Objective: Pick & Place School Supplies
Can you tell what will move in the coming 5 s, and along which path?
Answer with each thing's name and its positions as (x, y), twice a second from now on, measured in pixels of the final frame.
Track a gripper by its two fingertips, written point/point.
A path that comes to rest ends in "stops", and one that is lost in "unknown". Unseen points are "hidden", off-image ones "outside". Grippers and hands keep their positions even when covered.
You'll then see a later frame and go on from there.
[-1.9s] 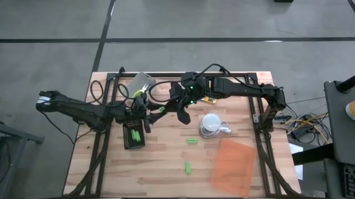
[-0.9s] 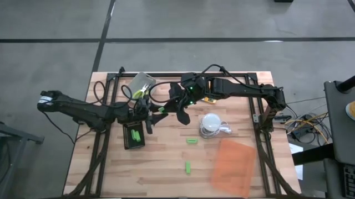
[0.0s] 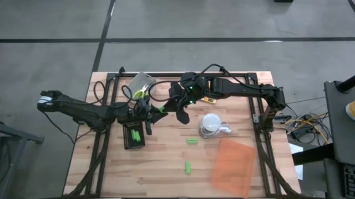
green highlighter: (162, 109) (163, 110) (163, 110) (164, 110) (161, 110) (154, 111) (147, 112) (142, 121) (138, 134) (139, 140) (139, 142)
robot's left gripper: (168, 111)/(168, 113) (168, 111)/(168, 113) (168, 111)/(168, 112) (168, 111)/(168, 112) (167, 110)/(167, 111) (165, 111)/(166, 113) (152, 114)/(152, 115) (134, 127)/(135, 127) (131, 138)/(132, 139) (131, 140)/(132, 141) (135, 144)/(136, 144)
robot's right gripper: (163, 112)/(163, 111) (163, 113)/(163, 110) (164, 116)/(163, 109) (164, 116)/(163, 107) (171, 115)/(170, 107) (182, 110)/(180, 101) (192, 111)/(190, 102) (193, 112)/(192, 103) (192, 107)/(192, 98) stops

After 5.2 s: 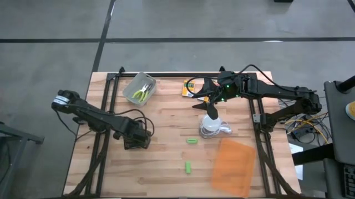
robot's left gripper: (135, 144)/(137, 145) (133, 145)/(137, 146) (140, 142)/(144, 144) (155, 106)/(158, 109) (161, 102)/(163, 107) (159, 100)/(161, 105) (158, 99)/(160, 104) (158, 99)/(160, 104) (158, 99)/(160, 104) (158, 102)/(160, 107) (160, 108)/(161, 113)
robot's right gripper: (192, 107)/(192, 98) (192, 107)/(192, 99) (193, 108)/(192, 99) (192, 107)/(192, 99) (194, 119)/(192, 110) (192, 132)/(190, 123) (191, 137)/(189, 129) (193, 133)/(193, 125) (206, 138)/(208, 130) (193, 145)/(198, 139) (188, 153)/(193, 146)

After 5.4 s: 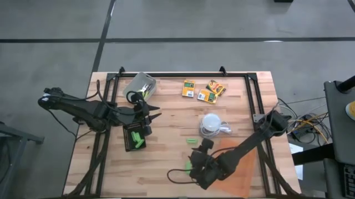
white round lamp with coiled cable: (212, 124) (212, 124) (212, 124) (212, 124) (212, 124) (212, 124) (213, 122) (216, 116) (221, 107) (224, 104) (224, 104)
robot's right gripper: (189, 156)/(191, 149) (191, 151)/(194, 145) (194, 151)/(197, 145) (203, 149)/(208, 145) (206, 143)/(211, 140) (203, 135)/(208, 133) (205, 129)/(210, 126) (211, 122)/(216, 120) (217, 113)/(222, 111) (216, 110)/(221, 109) (205, 120)/(209, 116)

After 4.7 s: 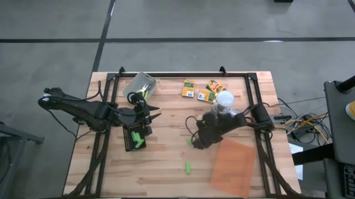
robot's right gripper: (212, 112)/(217, 111) (203, 124)/(207, 119) (197, 131)/(199, 126) (199, 141)/(200, 135) (197, 144)/(198, 139) (193, 141)/(194, 136) (193, 143)/(193, 138) (192, 143)/(193, 139) (192, 144)/(192, 140) (192, 142)/(192, 140) (191, 139)/(192, 137)

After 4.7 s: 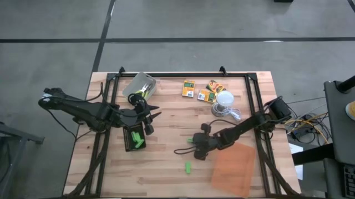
green highlighter: (192, 141) (192, 133) (190, 123) (188, 112) (179, 113) (174, 116) stops
robot's left gripper: (159, 108)/(161, 112) (159, 107)/(161, 112) (161, 100)/(164, 103) (165, 110)/(167, 111) (167, 112)/(169, 113) (166, 111)/(168, 112) (167, 113)/(169, 113) (167, 113)/(169, 113) (172, 114)/(174, 115) stops
robot's right gripper: (192, 141)/(192, 139) (191, 134)/(192, 132) (197, 114)/(198, 111) (190, 111)/(192, 108) (178, 114)/(179, 112) (174, 118)/(175, 116) stops

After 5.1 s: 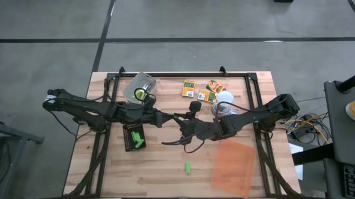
green highlighter: (173, 116) (173, 115) (173, 115) (173, 114) (174, 114) (174, 113) (169, 110) (153, 115) (133, 133) (133, 136) hidden
robot's left gripper: (172, 115)/(174, 116) (171, 114)/(173, 115) (172, 114)/(173, 115) (172, 114)/(173, 115) (172, 114)/(173, 114) (172, 114)/(173, 114) (169, 111)/(169, 111) (152, 113)/(152, 113) (132, 126)/(133, 126) (132, 131)/(133, 132) (136, 139)/(137, 139)

